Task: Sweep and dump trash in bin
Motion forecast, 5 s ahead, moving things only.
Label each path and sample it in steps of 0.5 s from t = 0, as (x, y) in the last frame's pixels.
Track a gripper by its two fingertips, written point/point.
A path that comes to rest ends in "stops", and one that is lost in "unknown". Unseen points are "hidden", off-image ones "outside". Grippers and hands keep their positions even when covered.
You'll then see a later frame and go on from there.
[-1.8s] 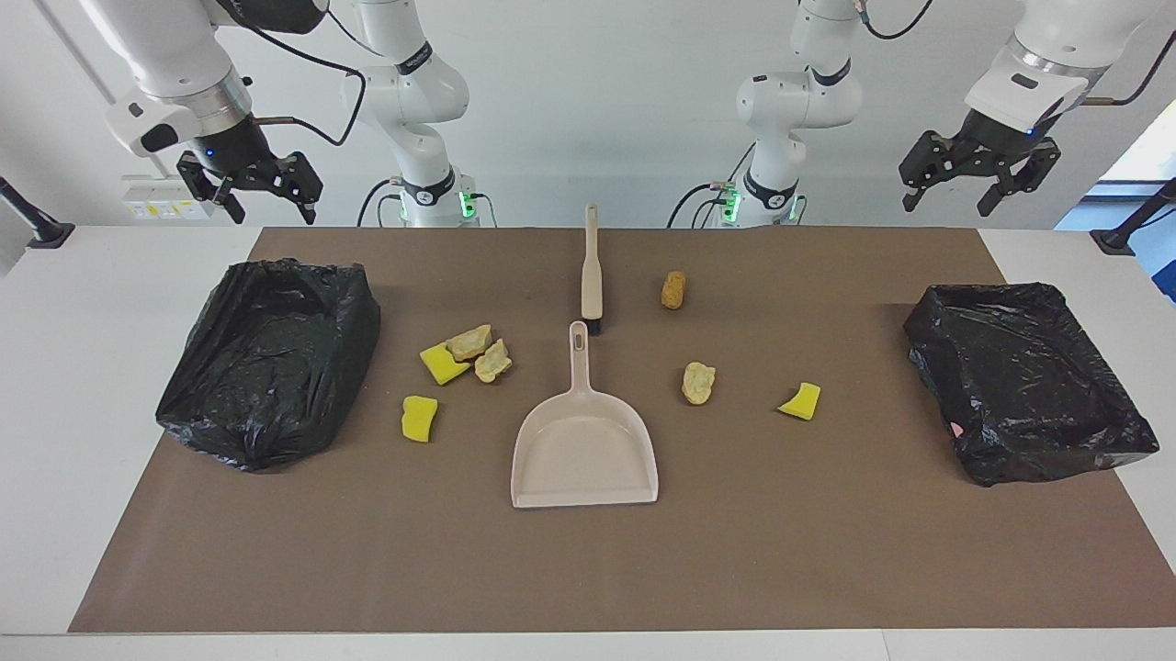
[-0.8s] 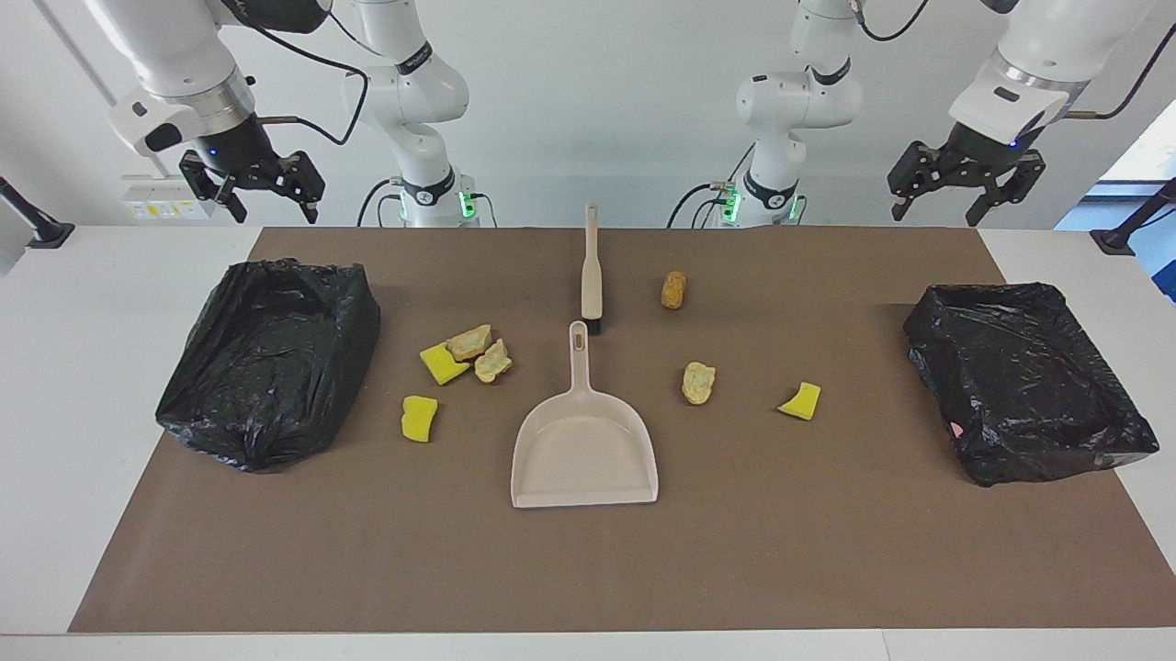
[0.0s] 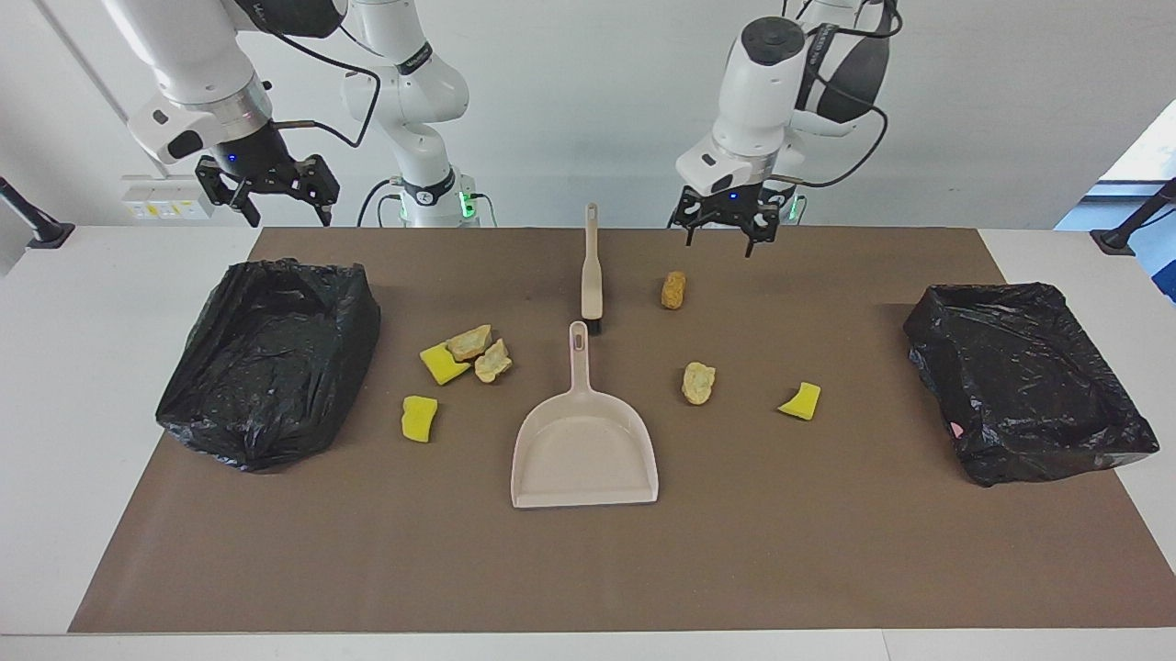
beige dustpan: (584, 437) (584, 437) (584, 437) (584, 437) (584, 437) (583, 437) (575, 435) (575, 421) (572, 383) (575, 366) (590, 363)
beige hand brush: (592, 274) (592, 274) (592, 274) hidden hidden (635, 264) (670, 261) (690, 280) (735, 324) (755, 318) (816, 337)
brown bread roll: (673, 290) (673, 290) (673, 290) (673, 290) (673, 290) (673, 290) (675, 292) (698, 308) (745, 355) (758, 363) (757, 363)
robot's left gripper: (690, 244)/(744, 254) (600, 233)/(644, 241) (575, 237)/(612, 244) (581, 247)/(607, 251) (605, 245)/(616, 246) (645, 229)/(656, 232) (691, 234)/(701, 239) (720, 278)/(730, 284) (750, 295)/(761, 301) (790, 281)/(803, 285) (853, 311)/(867, 310)
robot's right gripper: (259, 222)/(325, 222) (317, 295)/(383, 295) (463, 362)/(521, 365) (541, 353)/(595, 354) (547, 355)/(596, 357) (557, 351)/(591, 351) (566, 349)/(583, 348) (496, 314)/(515, 307) (482, 324)/(494, 311) (486, 326)/(493, 311) (506, 338)/(511, 323)

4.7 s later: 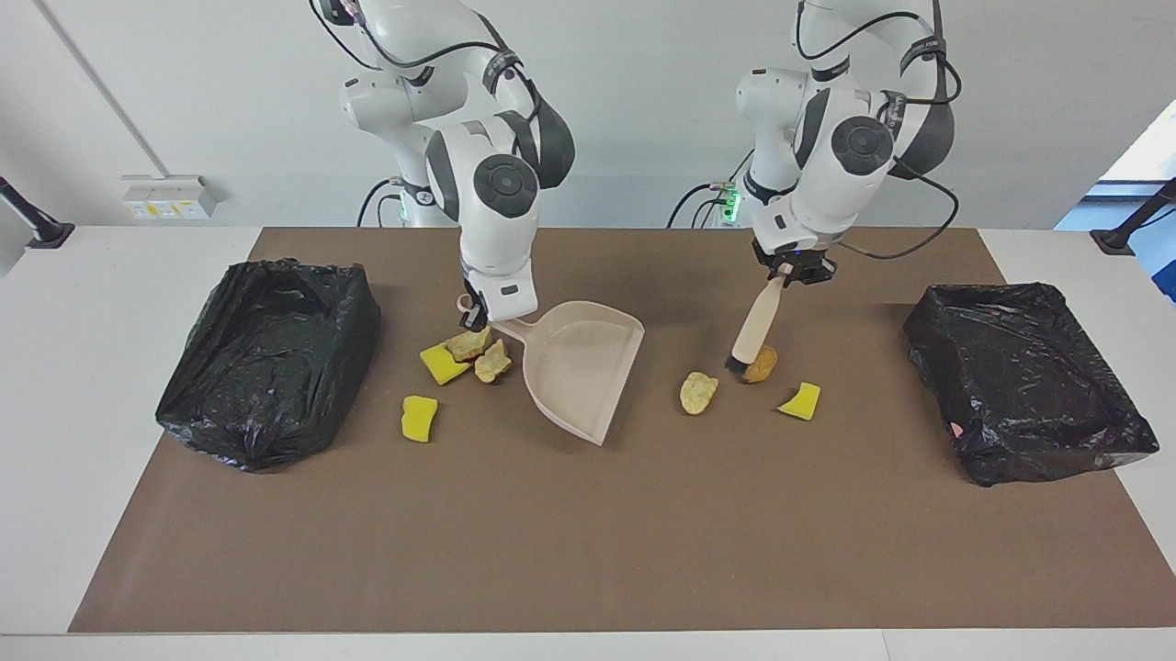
beige dustpan: (575, 364) (603, 362) (612, 365) (619, 367) (619, 367) (619, 367) (616, 371) (570, 379) (453, 352) (297, 301) (211, 282)
beige hand brush: (761, 319) (865, 352) (842, 356) (787, 360) (695, 337) (670, 300) (677, 265) (649, 246) (631, 242) stops
brown bread roll: (759, 364) (755, 362) (755, 362) (753, 362) (666, 341) (628, 334) (626, 340) (586, 347) (478, 320) (328, 269) (247, 255)
croissant piece: (698, 393) (700, 393) (700, 393) (700, 393) (630, 376) (603, 373) (603, 379) (554, 385) (433, 356) (278, 304) (201, 291)
yellow sponge wedge: (799, 400) (799, 400) (799, 400) (774, 406) (667, 383) (624, 378) (625, 385) (576, 395) (457, 371) (303, 322) (226, 307)
robot's left gripper: (823, 295)/(837, 296) (845, 326)/(859, 324) (777, 331)/(790, 329) (708, 315)/(720, 316) (651, 291)/(664, 294) (673, 251)/(686, 253) (670, 232)/(682, 232) (632, 217)/(644, 216) (618, 218)/(629, 217) stops
robot's right gripper: (494, 333)/(500, 318) (517, 341)/(521, 327) (532, 344)/(538, 330) (532, 344)/(537, 330) (531, 344)/(537, 330) (531, 344)/(536, 330) (529, 345)/(534, 331) (479, 343)/(488, 329) (361, 309)/(376, 295) (192, 239)/(209, 226) (93, 203)/(113, 192)

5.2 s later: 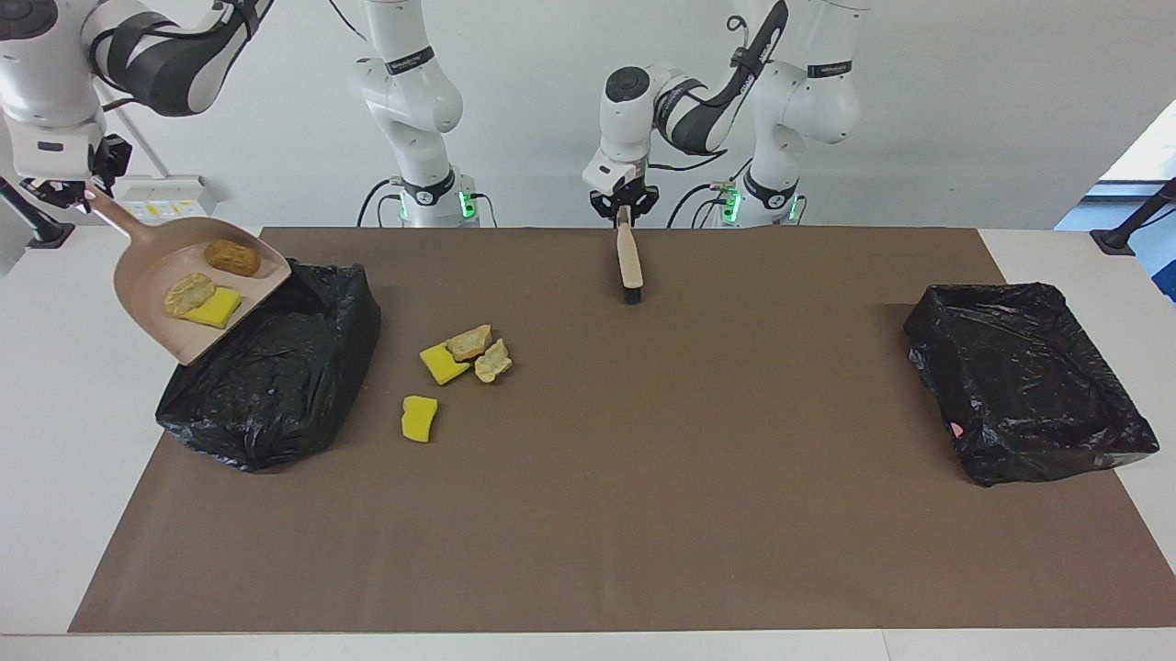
beige dustpan: (195, 281) (180, 283) (171, 285) (167, 305) (160, 301) (269, 313) (445, 357) (569, 402) (627, 418) (649, 422) (649, 422)
brown bread roll: (232, 257) (237, 266) (226, 266) (277, 310) (276, 309) (282, 299) stops
croissant piece: (189, 294) (241, 334) (219, 341) stops
yellow sponge wedge: (213, 308) (255, 341) (243, 340) stops
robot's left gripper: (614, 226)/(628, 225) (613, 240)/(657, 240) (703, 232)/(758, 237) (805, 196)/(870, 203) (829, 204)/(896, 209) (863, 214)/(931, 221) (872, 215)/(941, 221) (872, 211)/(942, 217) (867, 208)/(936, 215) (868, 208)/(937, 215) (866, 221)/(936, 228)
robot's right gripper: (85, 206)/(104, 195) (64, 209)/(82, 197) (52, 212)/(70, 200) (56, 219)/(76, 207) (36, 190)/(59, 179) (185, 206)/(209, 199) (429, 254)/(450, 253) (577, 317)/(596, 317) (631, 328)/(649, 327) (631, 332)/(655, 332) (602, 248)/(654, 245)

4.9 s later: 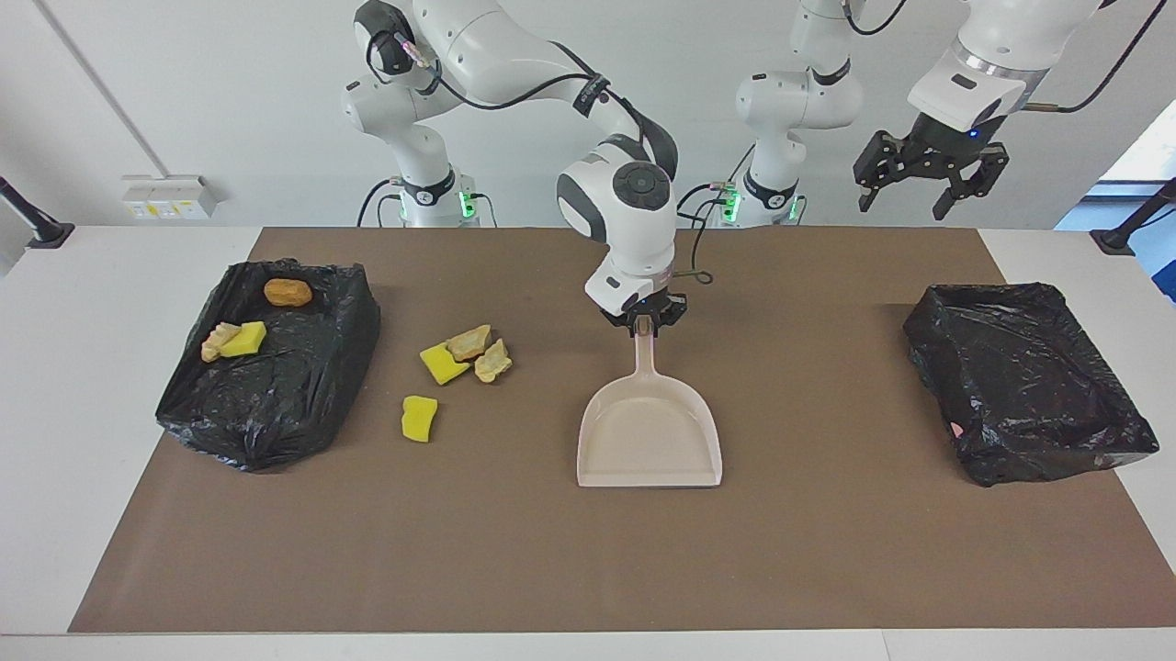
beige dustpan: (649, 422) (649, 422) (649, 422) (649, 422) (649, 422) (649, 422) (645, 427) (639, 418) (631, 396) (621, 373) (621, 349)
beige hand brush: hidden (628, 246) (628, 246) (628, 246) (627, 245) (604, 237) (523, 251) (429, 287) (406, 315) (458, 321) (529, 316)
yellow sponge piece: (443, 362) (443, 362) (443, 362) (443, 362) (443, 362) (443, 362) (443, 362) (443, 362) (447, 361) (484, 359) (556, 351)
tan bread wedge: (469, 342) (469, 342) (469, 342) (469, 342) (469, 342) (469, 342) (469, 342) (469, 342) (471, 341) (500, 332) (551, 318)
croissant piece: (493, 362) (493, 362) (493, 362) (493, 362) (493, 362) (493, 362) (493, 362) (493, 362) (495, 361) (523, 360) (578, 363)
robot's left gripper: (869, 213)/(939, 220) (790, 263)/(857, 277) (699, 299)/(757, 312) (635, 342)/(687, 352) (629, 350)/(679, 359) (624, 358)/(666, 365) (641, 365)/(658, 368) (667, 358)/(683, 365) (678, 349)/(689, 362) (670, 334)/(677, 347) (674, 320)/(679, 333)
robot's right gripper: (604, 271)/(656, 270) (600, 209)/(647, 205) (599, 205)/(641, 199) (601, 207)/(640, 201) (614, 210)/(625, 208) (602, 202)/(613, 201) (524, 194)/(537, 195) (422, 236)/(436, 238) (393, 263)/(406, 264) (445, 269)/(457, 268) (525, 269)/(537, 267)

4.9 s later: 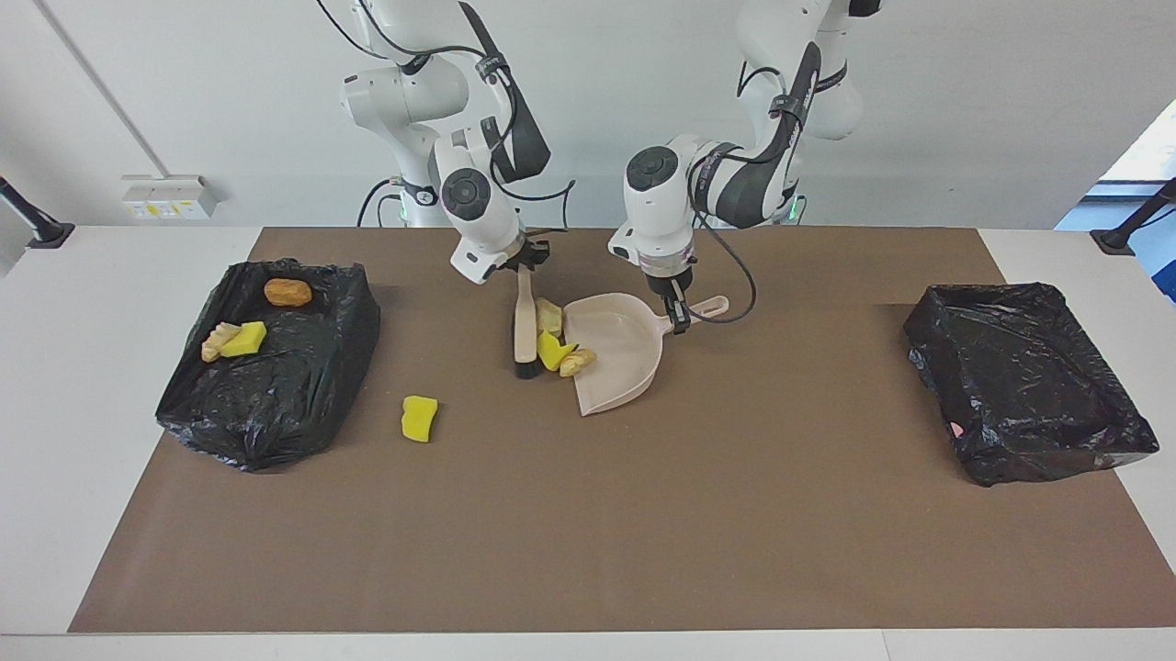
beige dustpan: (621, 349) (625, 346) (634, 351) (634, 351) (634, 351) (635, 351) (641, 354) (661, 364) (678, 373) stops
beige hand brush: (526, 316) (554, 314) (542, 299) (408, 375) (422, 386) (534, 350) (588, 327) (555, 308) (510, 302) (507, 284) (529, 288)
yellow sponge piece: (553, 351) (583, 352) (606, 362) (610, 364) (610, 364) (613, 365) (639, 372) (664, 383) (681, 391) (689, 393) (678, 386)
tan bread wedge: (548, 318) (583, 316) (599, 323) (601, 325) (601, 325) (604, 325) (625, 324) (648, 334) (663, 342) stops
croissant piece: (577, 362) (591, 377) (606, 389) (608, 391) (608, 391) (609, 391) (620, 394) (644, 406) (663, 415) stops
yellow sponge piece: (419, 417) (419, 417) (419, 417) (420, 415) (445, 400) (558, 362) (613, 349) (621, 364) stops
robot's left gripper: (673, 320)/(678, 333) (680, 322)/(684, 336) (688, 326)/(692, 339) (687, 326)/(692, 340) (687, 327)/(692, 340) (689, 327)/(693, 340) (696, 329)/(701, 343) (719, 338)/(726, 352) (737, 342)/(744, 356) (751, 344)/(758, 359) (736, 343)/(741, 358)
robot's right gripper: (515, 268)/(527, 267) (559, 255)/(571, 253) (459, 259)/(473, 257) (371, 331)/(385, 329) (396, 337)/(410, 335) (520, 300)/(531, 296) (578, 270)/(590, 265) (528, 253)/(541, 250) (494, 253)/(508, 252) (510, 226)/(523, 224) (532, 245)/(545, 244)

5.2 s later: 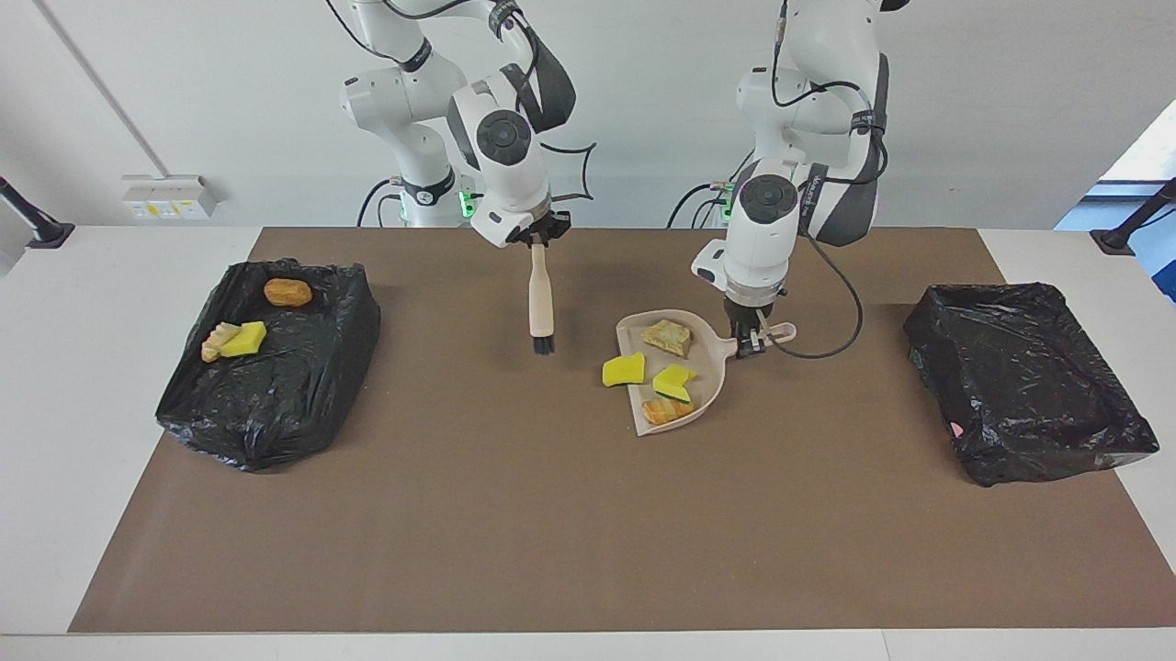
beige dustpan: (680, 367) (661, 358) (667, 360) (778, 348) (900, 330) (1029, 315) (1097, 318) (1128, 313) (1100, 324) (1021, 353) (857, 421)
beige hand brush: (540, 290) (598, 329) (610, 318) (602, 296) (599, 277) (595, 273) stops
yellow sponge piece: (673, 382) (657, 376) (667, 371) (784, 357) (916, 339) (1048, 321) (1088, 329) (1052, 353) hidden hidden (1023, 373)
tan bread wedge: (667, 338) (651, 328) (656, 330) (762, 316) (881, 297) (1000, 282) (1060, 287) (1032, 302) hidden hidden (1000, 314)
croissant piece: (667, 409) (637, 395) (656, 395) (774, 384) (904, 366) (1041, 349) (1086, 361) (1044, 386) hidden hidden (1007, 404)
yellow sponge piece: (623, 369) (633, 353) (639, 349) (732, 334) (843, 316) (964, 304) (1013, 321) (1008, 332) hidden hidden (1003, 336)
robot's left gripper: (735, 343)/(739, 358) (710, 338)/(713, 352) (721, 341)/(725, 355) (820, 335)/(826, 350) (986, 302)/(998, 316) (1138, 271)/(1152, 286) outside outside outside (1094, 296)/(1112, 312) (891, 354)/(912, 365)
robot's right gripper: (539, 265)/(551, 263) (594, 286)/(606, 285) (601, 265)/(614, 264) (580, 242)/(593, 241) (596, 225)/(608, 225) (585, 224)/(596, 224) (581, 226)/(592, 226) (583, 229)/(594, 230) (578, 230)/(605, 230) (567, 250)/(611, 248) (508, 292)/(559, 294)

